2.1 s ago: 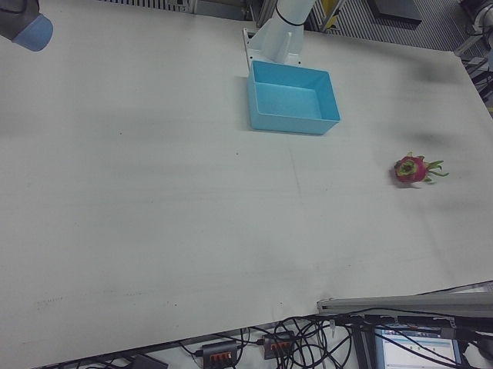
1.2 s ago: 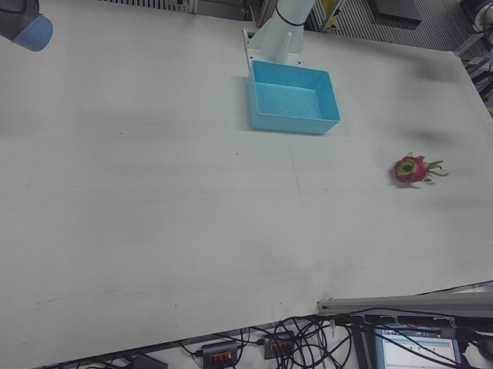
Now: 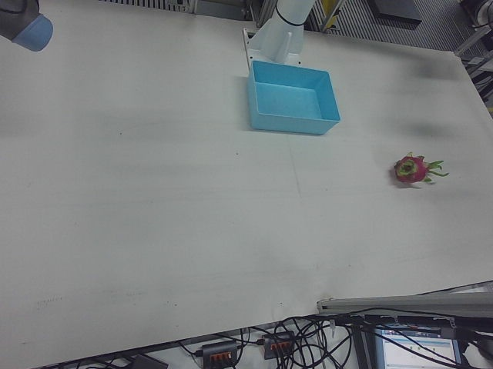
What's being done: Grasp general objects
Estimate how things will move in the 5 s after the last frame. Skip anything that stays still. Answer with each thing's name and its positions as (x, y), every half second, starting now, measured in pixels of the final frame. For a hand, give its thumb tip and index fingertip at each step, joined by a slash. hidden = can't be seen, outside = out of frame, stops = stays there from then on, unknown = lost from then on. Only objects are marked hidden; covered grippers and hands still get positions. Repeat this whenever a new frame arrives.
white five-fingered robot hand: outside outside outside outside (472, 114)/(490, 164) (456, 123)/(469, 174) (443, 129)/(452, 181) (446, 122)/(463, 173) (447, 115)/(467, 163) (448, 109)/(470, 151) (449, 105)/(474, 149)

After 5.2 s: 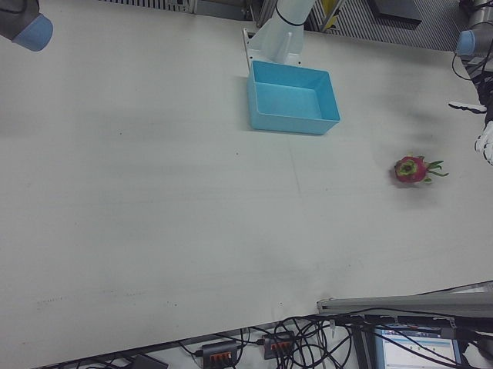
white five-fingered robot hand: (449, 104)/(475, 148) (437, 114)/(461, 161) (425, 125)/(447, 174) (414, 135)/(434, 185) (409, 136)/(429, 188) (405, 137)/(423, 190) (403, 140)/(421, 192) (401, 142)/(419, 193) (400, 144)/(418, 195) (398, 142)/(413, 192) (396, 141)/(409, 190)

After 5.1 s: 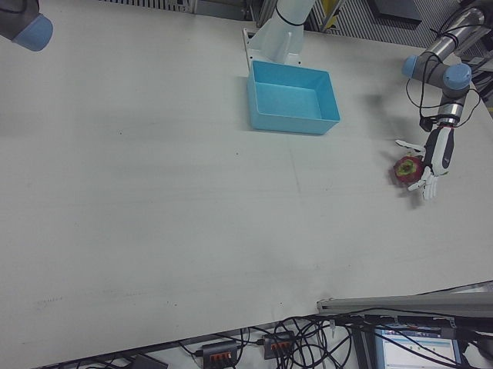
white five-fingered robot hand: (396, 141)/(408, 189) (396, 144)/(409, 188) (395, 148)/(409, 188) (395, 152)/(409, 187) (396, 156)/(408, 186) (397, 161)/(406, 186) (397, 161)/(407, 186) (398, 159)/(408, 186) (399, 157)/(409, 185) (405, 146)/(417, 179) (412, 135)/(426, 172)

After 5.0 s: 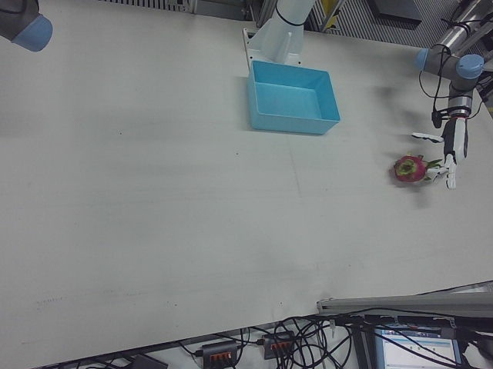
pink dragon fruit: (414, 168) (414, 168) (414, 168) (414, 168) (414, 168) (413, 168) (413, 168) (410, 168) (409, 164) (413, 153) (398, 136)
white five-fingered robot hand: (412, 135)/(426, 172) (412, 135)/(427, 170) (412, 135)/(427, 168) (409, 140)/(425, 171) (405, 149)/(420, 177) (404, 152)/(417, 180) (402, 155)/(414, 183) (398, 155)/(409, 182) (396, 152)/(405, 179) (401, 141)/(409, 170) (390, 124)/(391, 152)

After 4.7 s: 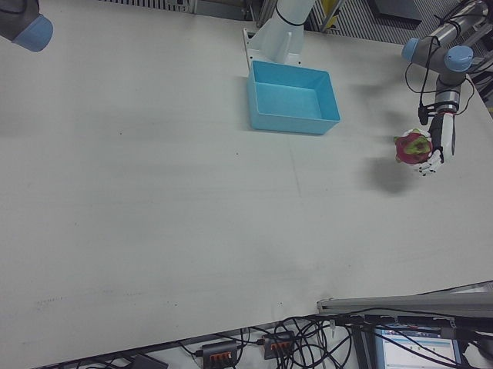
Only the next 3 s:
pink dragon fruit: (415, 148) (383, 126) (352, 103) (324, 89) (303, 92) (283, 93) (269, 87)
white five-fingered robot hand: (404, 135)/(411, 165) (379, 114)/(374, 141) (355, 93)/(338, 117) (335, 77)/(311, 100) (323, 71)/(300, 95) (316, 70)/(295, 94) (330, 90)/(322, 113)

